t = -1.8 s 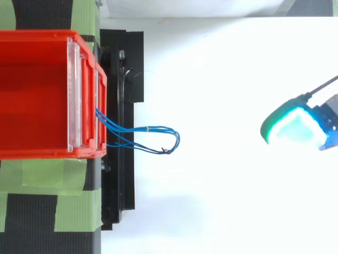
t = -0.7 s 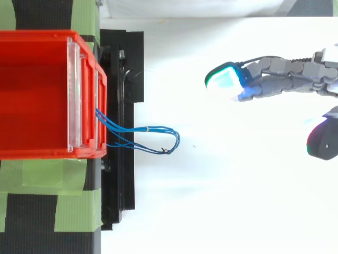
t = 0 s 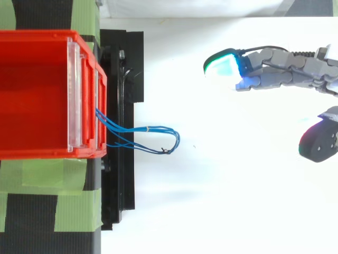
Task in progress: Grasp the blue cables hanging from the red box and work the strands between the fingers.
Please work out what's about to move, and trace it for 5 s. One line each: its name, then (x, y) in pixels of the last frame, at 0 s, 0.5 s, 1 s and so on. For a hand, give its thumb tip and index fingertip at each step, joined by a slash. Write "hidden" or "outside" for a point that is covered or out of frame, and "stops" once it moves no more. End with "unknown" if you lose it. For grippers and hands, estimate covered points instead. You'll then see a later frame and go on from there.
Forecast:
blue cable bundle: (142, 132) (142, 132) (142, 132) (142, 132) (142, 132) (142, 134) (142, 136) (143, 142) (145, 150) (149, 155) (155, 157)
robot hand: (297, 143)/(208, 82) (255, 143)/(188, 83) (209, 158)/(153, 100) (171, 174)/(124, 116) (168, 192)/(120, 129) (168, 202)/(120, 135) (167, 206)/(118, 137) (167, 210)/(117, 141) (167, 215)/(117, 146) (167, 218)/(117, 149) (167, 219)/(118, 151)

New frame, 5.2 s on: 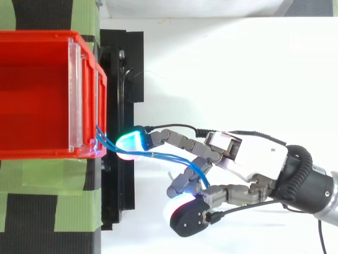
blue cable bundle: (157, 157) (159, 150) (160, 150) (163, 147) (166, 145) (168, 141) (169, 138) (170, 134) stops
robot hand: (166, 218)/(118, 151) (167, 219)/(118, 151) (167, 219)/(128, 175) (175, 207)/(133, 167) (184, 194)/(137, 159) (188, 186)/(143, 154) (189, 182)/(149, 151) (190, 177)/(155, 148) stops

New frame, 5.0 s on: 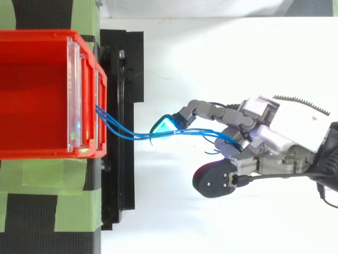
blue cable bundle: (170, 133) (170, 133) (171, 133) (171, 132) (172, 131) (181, 114) (182, 115) (186, 123) stops
robot hand: (190, 176)/(156, 147) (190, 176)/(156, 148) (192, 172)/(156, 144) (194, 166)/(155, 139) (195, 160)/(155, 135) (211, 132)/(170, 116) (206, 133)/(174, 122) (194, 128)/(183, 132) (193, 127)/(183, 132) stops

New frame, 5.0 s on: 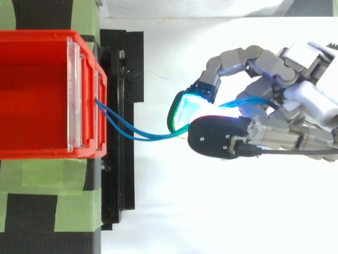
blue cable bundle: (187, 125) (186, 120) (187, 123) (186, 122) (188, 116) (190, 110) (190, 104) (188, 98) (188, 111) (185, 133) (180, 147)
robot hand: (191, 125)/(183, 134) (185, 120)/(178, 129) (189, 124)/(189, 133) (184, 123)/(179, 130) (186, 119)/(184, 123) (189, 115)/(190, 116) (186, 107)/(188, 108) (181, 99)/(185, 100) (179, 120)/(185, 119) (175, 143)/(174, 145) (164, 163)/(166, 159)

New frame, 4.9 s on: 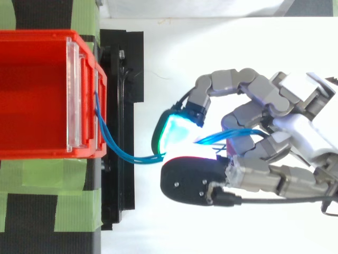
blue cable bundle: (181, 147) (176, 148) (172, 147) (177, 130) (177, 120) (174, 120) (173, 134) (177, 126) (178, 127) (179, 131) (180, 135)
robot hand: (165, 164)/(167, 158) (161, 161)/(159, 161) (158, 156)/(153, 160) (164, 137)/(160, 139) (163, 128)/(162, 127) (156, 125)/(156, 126) (154, 148)/(160, 143) (151, 128)/(137, 117) (160, 154)/(143, 118) (159, 158)/(153, 131) (155, 153)/(158, 141)

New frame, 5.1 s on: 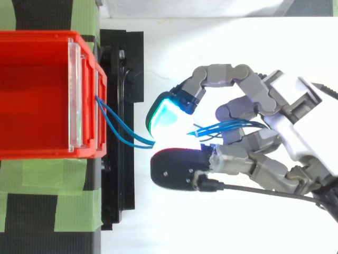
blue cable bundle: (180, 135) (180, 137) (182, 145) (181, 142) (182, 143) (181, 140) (180, 138) (180, 130) (180, 125) (180, 131) (181, 138)
robot hand: (154, 153)/(158, 141) (152, 171)/(158, 139) (152, 174)/(163, 149) (152, 175)/(161, 142) (151, 169)/(164, 145) (152, 161)/(161, 142) (152, 155)/(158, 139) (151, 141)/(157, 133) (161, 134)/(154, 122) (156, 146)/(156, 131) (151, 158)/(159, 139)

